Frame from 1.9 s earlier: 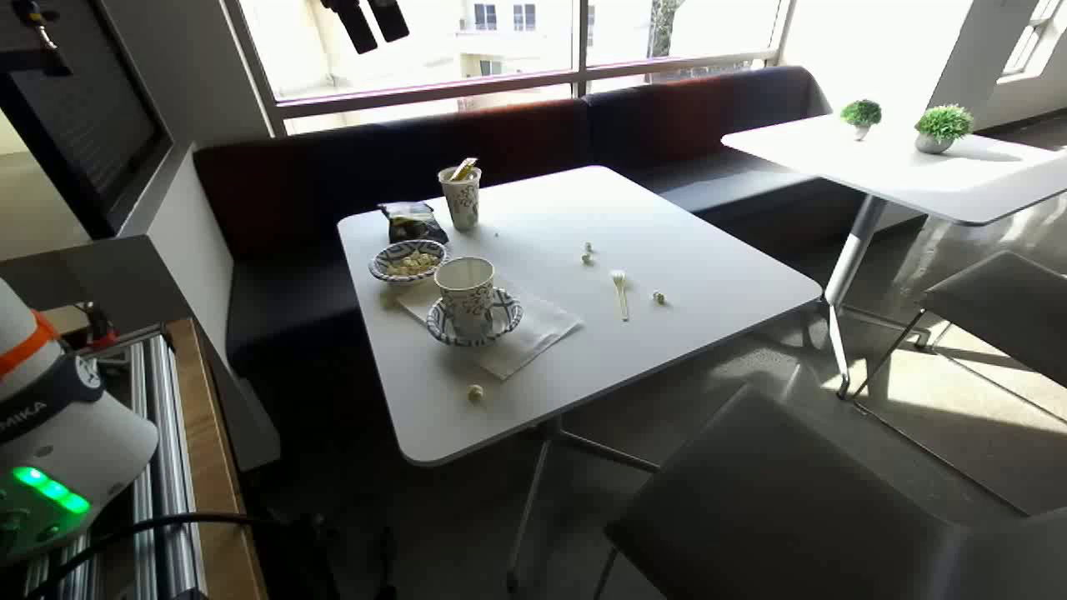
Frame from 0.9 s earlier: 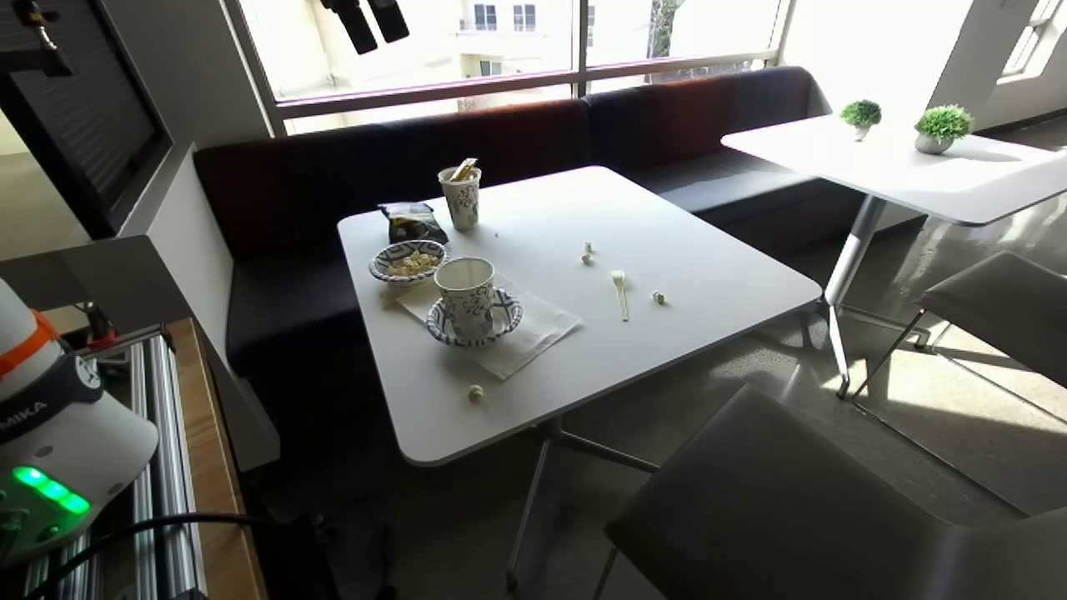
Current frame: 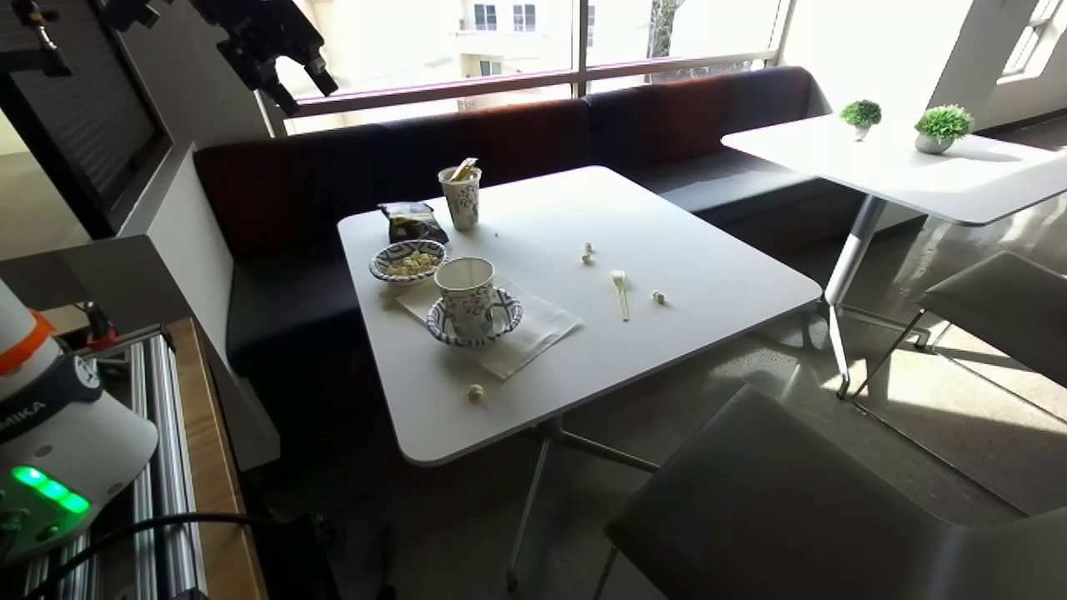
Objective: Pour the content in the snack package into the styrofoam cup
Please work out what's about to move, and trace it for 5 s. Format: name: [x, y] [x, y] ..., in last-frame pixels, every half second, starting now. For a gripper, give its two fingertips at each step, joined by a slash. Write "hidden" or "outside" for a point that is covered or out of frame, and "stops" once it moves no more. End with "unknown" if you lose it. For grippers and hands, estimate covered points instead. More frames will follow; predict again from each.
black and yellow snack package: [413, 223] [413, 223] [413, 223] [413, 223] [413, 223] [413, 223] [413, 223] [413, 223] [415, 223] [412, 217] [397, 181]
gripper: [332, 94]/[298, 113] [341, 127]/[305, 153] [351, 127]/[318, 156] [349, 130]/[315, 159] [332, 158]/[299, 188] [337, 172]/[305, 200] [362, 200]/[331, 223] [393, 194]/[368, 219] [404, 205]/[393, 218] [400, 208]/[400, 208] [387, 160]/[387, 160]

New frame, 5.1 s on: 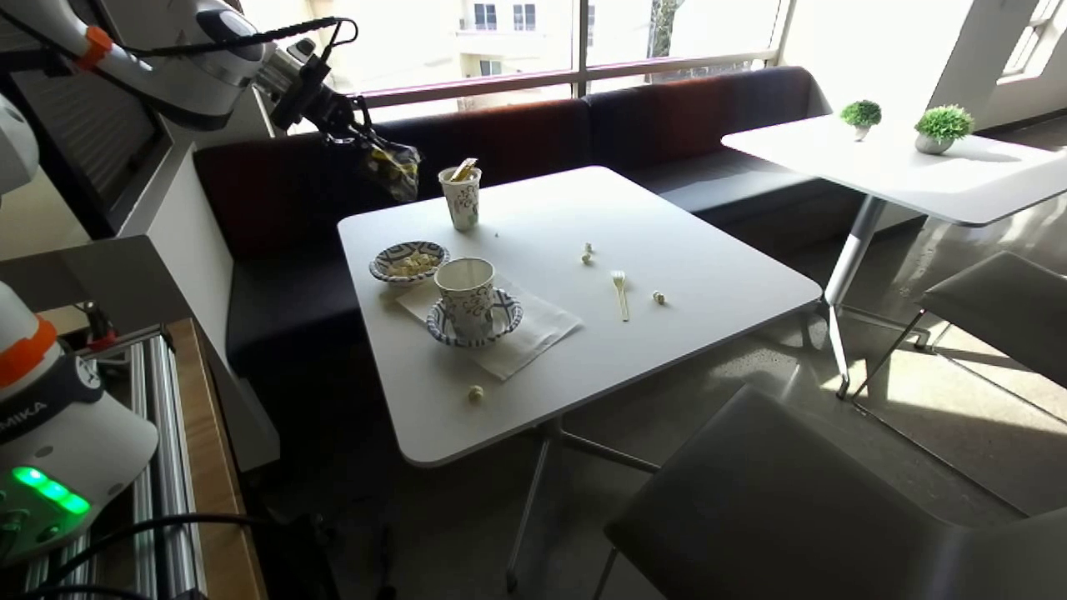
black and yellow snack package: [392, 168] [395, 128] [430, 112] [438, 148] [433, 193] [435, 196] [436, 196] [445, 188] [456, 191] [460, 197] [466, 190]
gripper: [381, 148]/[381, 149] [387, 110]/[387, 111] [423, 97]/[423, 98] [436, 130]/[436, 130] [431, 164]/[430, 164] [431, 166]/[431, 166] [431, 166]/[431, 166] [440, 153]/[440, 154] [453, 156]/[453, 156] [457, 161]/[456, 161] [465, 148]/[464, 149]

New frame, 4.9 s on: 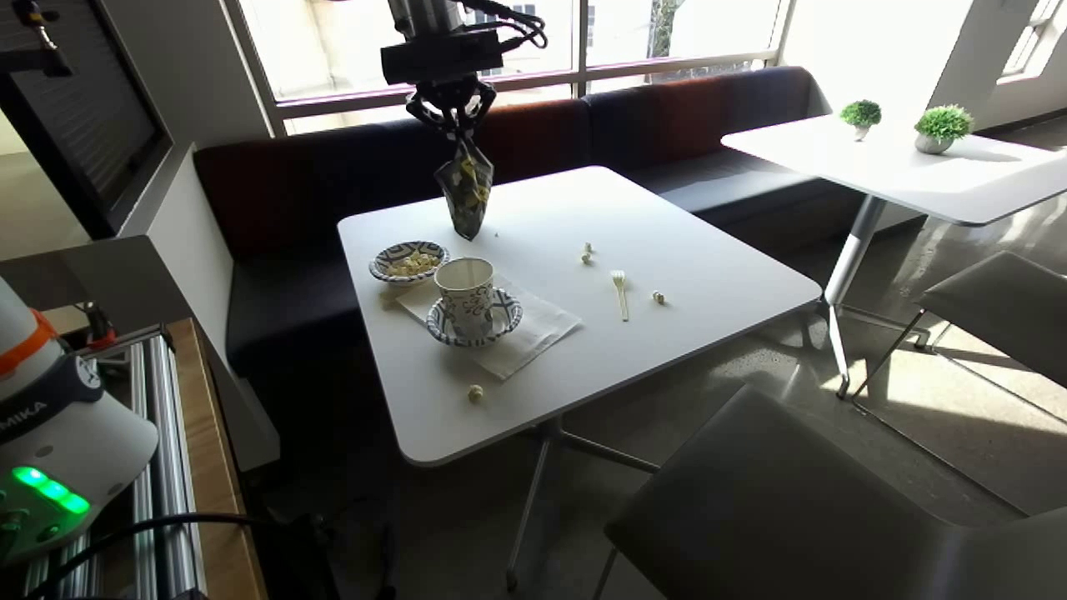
black and yellow snack package: [465, 190] [474, 187] [477, 190] [474, 190] [473, 190] [476, 188] [459, 182] [436, 175] [454, 175] [473, 179] [460, 189]
gripper: [464, 150]/[463, 150] [473, 143]/[472, 143] [473, 145]/[472, 145] [469, 145]/[468, 145] [469, 145]/[469, 145] [471, 144]/[470, 144] [467, 140]/[467, 140] [443, 126]/[443, 126] [461, 127]/[460, 127] [482, 129]/[481, 129] [470, 142]/[469, 142]

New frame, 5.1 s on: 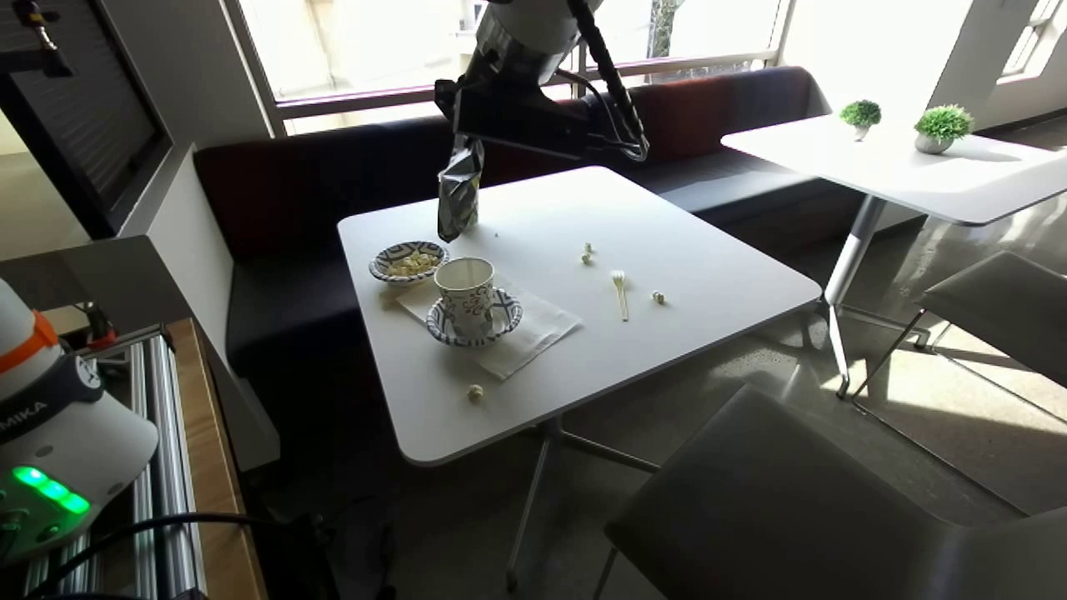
black and yellow snack package: [458, 190] [453, 189] [468, 190] [487, 192] [478, 192] [457, 189] [445, 186] [461, 193] [483, 198] [467, 192] [449, 181]
gripper: [468, 143]/[467, 142] [455, 137]/[454, 137] [466, 132]/[465, 132] [491, 143]/[491, 143] [480, 145]/[479, 145] [466, 139]/[466, 139] [463, 139]/[463, 138] [474, 150]/[474, 150] [492, 150]/[492, 150] [472, 142]/[472, 141] [453, 128]/[453, 128]

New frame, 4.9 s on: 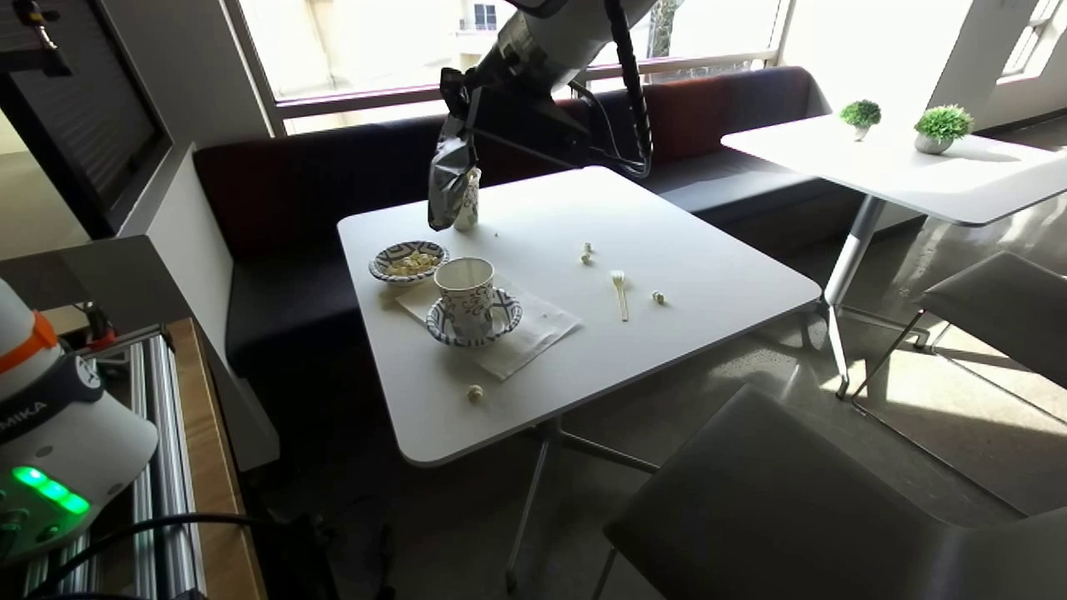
black and yellow snack package: [448, 182] [452, 179] [478, 192] [466, 194] [458, 196] [458, 197] [457, 200] [454, 203] [443, 203] [430, 203] [449, 213]
gripper: [460, 132]/[459, 132] [457, 129]/[456, 129] [482, 144]/[482, 144] [475, 147]/[474, 147] [465, 146]/[464, 146] [456, 148]/[456, 148] [467, 151]/[466, 151] [462, 158]/[462, 158] [456, 165]/[456, 165] [434, 161]/[433, 161] [451, 168]/[450, 168]

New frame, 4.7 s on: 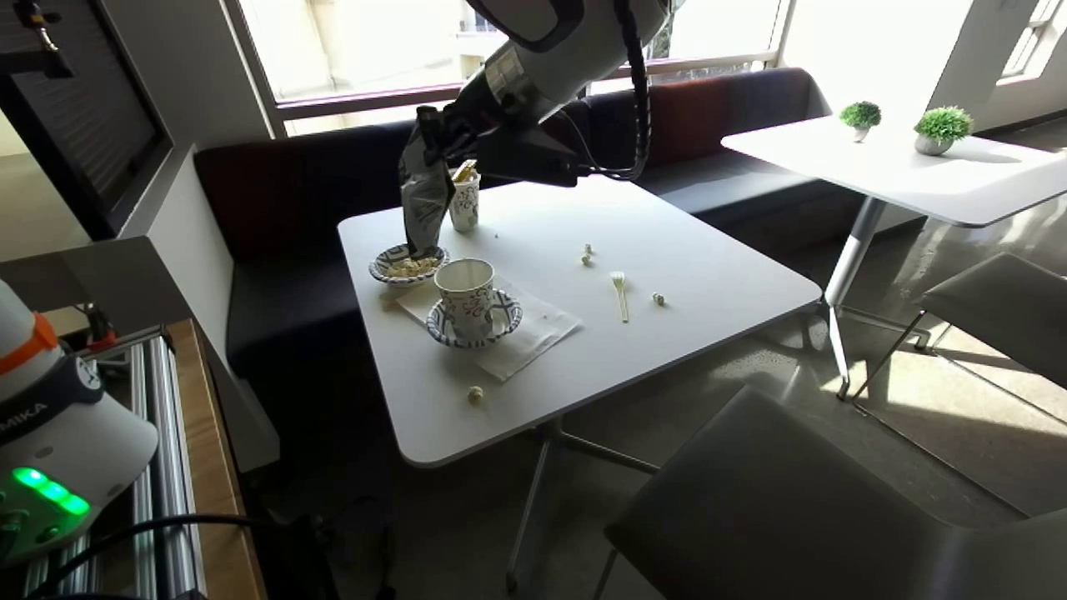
black and yellow snack package: [425, 203] [461, 218] [485, 228] [478, 223] [477, 206] [481, 204] [471, 227] [461, 223] [435, 213] [412, 204] [441, 219]
gripper: [430, 159]/[429, 159] [462, 172]/[461, 172] [488, 187]/[487, 187] [466, 179]/[465, 179] [467, 159]/[467, 159] [457, 159]/[457, 160] [443, 193]/[443, 193] [442, 175]/[442, 176] [407, 152]/[407, 152] [395, 187]/[395, 187] [430, 201]/[430, 202]

